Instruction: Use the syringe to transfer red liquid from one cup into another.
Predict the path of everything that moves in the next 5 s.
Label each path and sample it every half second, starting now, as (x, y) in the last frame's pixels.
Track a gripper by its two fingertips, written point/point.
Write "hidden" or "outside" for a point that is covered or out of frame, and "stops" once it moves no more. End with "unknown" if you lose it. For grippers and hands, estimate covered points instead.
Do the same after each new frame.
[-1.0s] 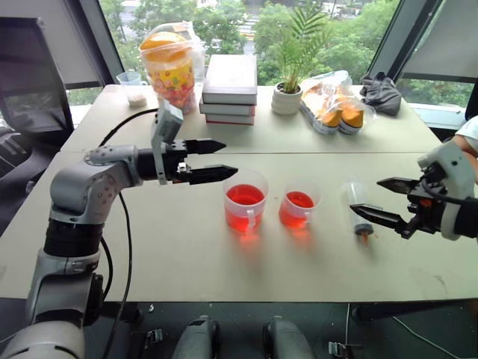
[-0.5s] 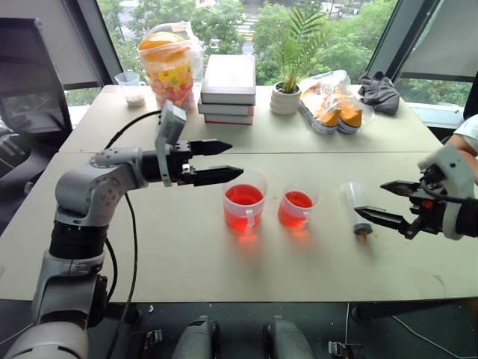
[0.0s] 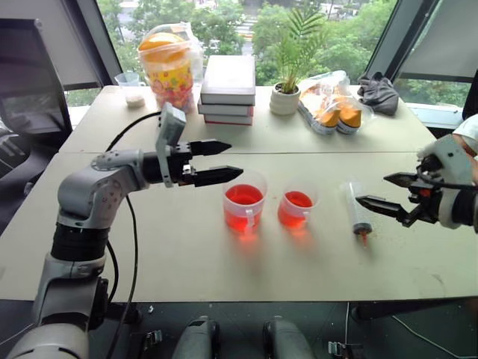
large clear plastic syringe: (358, 207) (358, 207) (358, 207) (359, 205) (321, 116) (263, 122) (238, 176) (239, 177) (240, 178) (242, 175) (242, 173)
left gripper: (232, 146)/(243, 171) (239, 147)/(252, 171) (235, 144)/(250, 169) (233, 140)/(249, 164) (227, 132)/(242, 157) (223, 118)/(236, 144) (225, 117)/(235, 143) (239, 133)/(246, 152) (240, 138)/(245, 143) (243, 133)/(247, 137) (242, 127)/(246, 131)
right gripper: (356, 198)/(384, 178) (351, 189)/(353, 185) (332, 199)/(336, 193) (342, 199)/(350, 186) (305, 112)/(321, 105) (247, 121)/(270, 108) (223, 173)/(243, 159) (223, 175)/(243, 160) (226, 177)/(245, 162) stops

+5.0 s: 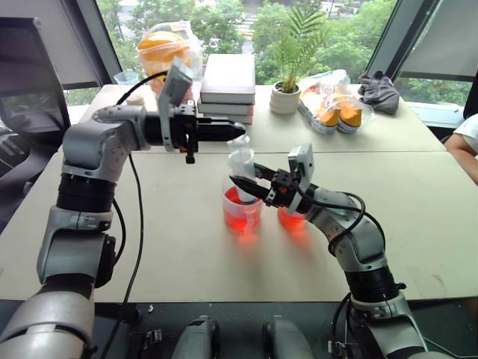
large clear plastic syringe: (242, 173) (240, 167) (259, 146) (314, 134) (314, 147) (307, 157) (306, 159) (305, 162) (313, 154) (307, 149) (376, 138)
left gripper: (242, 127)/(246, 131) (232, 112)/(240, 134) (236, 119)/(242, 147) (260, 109)/(264, 137) (314, 94)/(319, 121) (322, 105)/(325, 109) (321, 109)/(324, 114) (319, 119)/(321, 123) (312, 115)/(319, 133) (259, 117)/(261, 145) (240, 139)/(243, 168)
right gripper: (229, 177)/(248, 162) (227, 175)/(245, 160) (244, 152)/(266, 139) (295, 137)/(320, 125) (297, 153)/(321, 143) (289, 159)/(314, 150) (289, 160)/(314, 150) (289, 157)/(314, 147) (297, 149)/(323, 139) (290, 145)/(317, 135) (360, 131)/(372, 126)

